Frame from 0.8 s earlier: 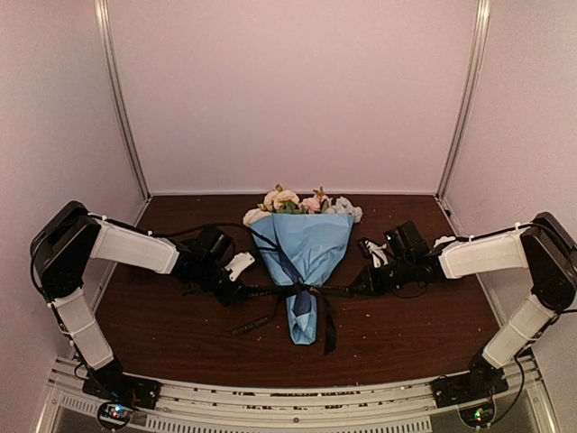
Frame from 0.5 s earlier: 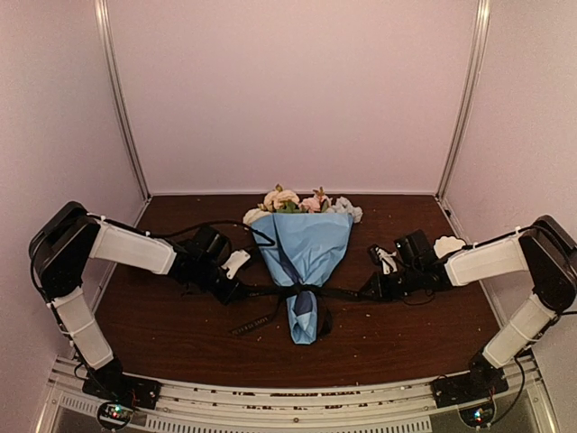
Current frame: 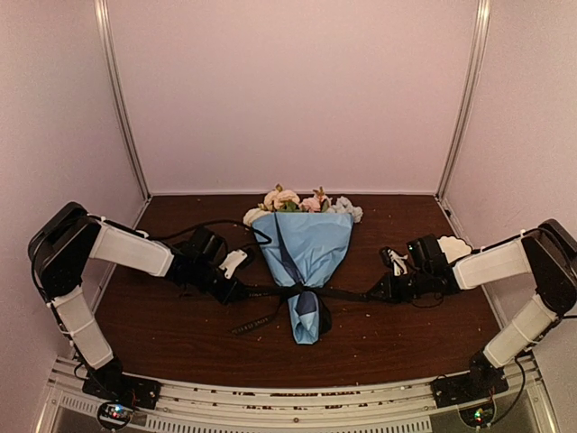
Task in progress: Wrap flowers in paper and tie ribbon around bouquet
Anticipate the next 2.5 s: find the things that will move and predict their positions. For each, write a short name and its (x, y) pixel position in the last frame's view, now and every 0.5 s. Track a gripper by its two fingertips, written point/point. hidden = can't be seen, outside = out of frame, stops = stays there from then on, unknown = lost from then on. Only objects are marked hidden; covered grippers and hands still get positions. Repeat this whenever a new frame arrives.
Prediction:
black ribbon: (299, 297) (299, 297) (288, 298) stops
robot's left gripper: (244, 295)/(245, 296) (244, 296)/(244, 296) (236, 291)/(236, 291) (232, 282)/(250, 301) (191, 224)/(219, 237) (114, 245)/(148, 243)
robot's right gripper: (369, 294)/(370, 295) (370, 295)/(371, 295) (376, 292)/(376, 292) (371, 279)/(377, 280) (399, 224)/(426, 227) (437, 240)/(467, 250)

